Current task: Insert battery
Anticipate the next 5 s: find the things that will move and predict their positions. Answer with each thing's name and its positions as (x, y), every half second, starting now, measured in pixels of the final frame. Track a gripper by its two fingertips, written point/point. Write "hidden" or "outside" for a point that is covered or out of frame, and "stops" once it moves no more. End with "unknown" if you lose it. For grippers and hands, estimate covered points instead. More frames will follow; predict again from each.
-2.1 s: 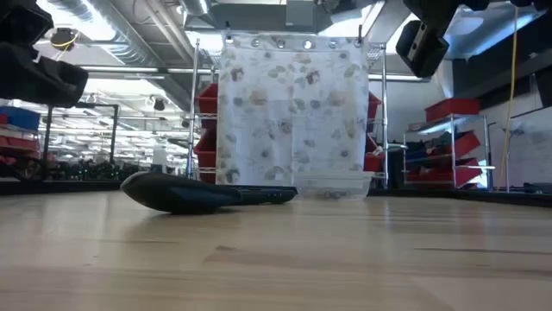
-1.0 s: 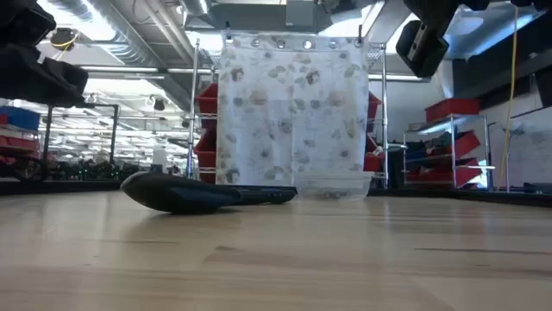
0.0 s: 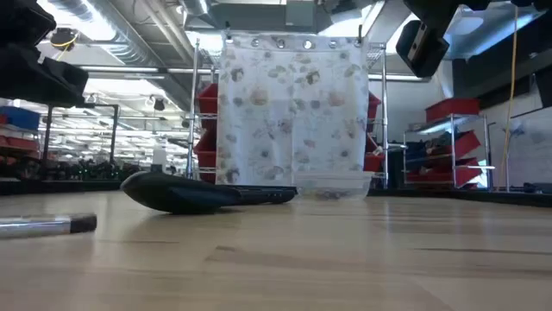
silver and black battery: (45, 226) (9, 209) (1, 201) hidden hidden hidden hidden hidden hidden hidden hidden

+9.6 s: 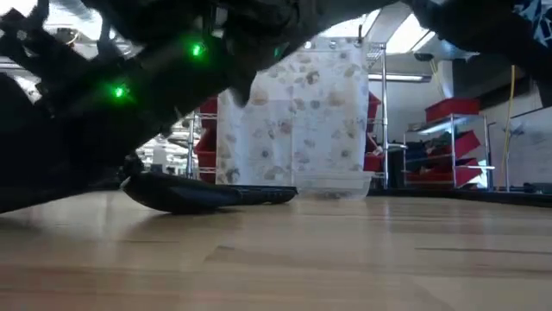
silver and black battery: hidden hidden hidden hidden hidden hidden hidden hidden (216, 124) (183, 124) (209, 147)
right gripper: outside (26, 188)/(21, 179) outside outside outside outside outside outside (212, 129)/(206, 124) (183, 129)/(178, 121) (209, 152)/(204, 144)

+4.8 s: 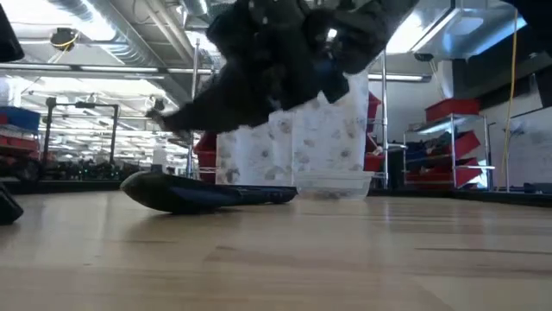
silver and black battery: (164, 124) (277, 183) (343, 220) (319, 217) (303, 215) (316, 217) (354, 223) (354, 221) (342, 222) (332, 219) (322, 217)
left gripper: (11, 221)/(21, 211) outside outside outside (3, 204)/(9, 197) (6, 203)/(15, 194) (3, 203)/(11, 194) (3, 203)/(11, 194) (4, 203)/(12, 194) outside outside
right gripper: (166, 129)/(161, 120) (274, 187)/(267, 179) (350, 223)/(336, 217) (336, 179)/(329, 174) (248, 183)/(241, 176) (285, 221)/(279, 214) (330, 230)/(323, 223) (434, 238)/(423, 229) (399, 239)/(388, 228) (371, 233)/(362, 221) (344, 227)/(335, 214)

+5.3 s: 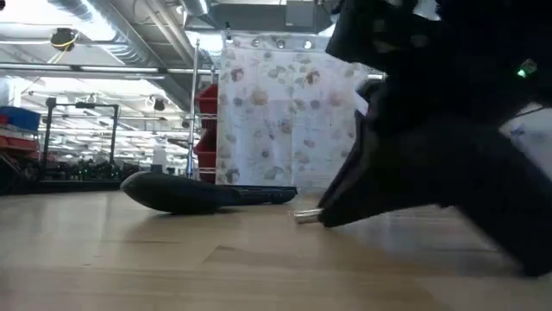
black remote control: (181, 193) (185, 193) (190, 193) (194, 193) (198, 194) (202, 194) (198, 194) (205, 194) (200, 193) (197, 194) (192, 195)
silver and black battery: (317, 215) hidden hidden hidden (185, 143) (191, 146) (234, 180) (261, 204) (271, 203) stops
left gripper: outside outside outside outside outside outside (102, 219)/(110, 211) (171, 221)/(179, 213) (102, 229)/(117, 219) (60, 233)/(79, 220) (55, 233)/(75, 220)
right gripper: (327, 224)/(319, 210) (279, 207)/(271, 196) (230, 190)/(223, 182) (193, 172)/(185, 165) (198, 145)/(190, 140) (211, 149)/(203, 143) (246, 162)/(240, 156) (274, 169)/(268, 164) (287, 191)/(282, 186) (284, 189)/(279, 185) (279, 201)/(274, 196)

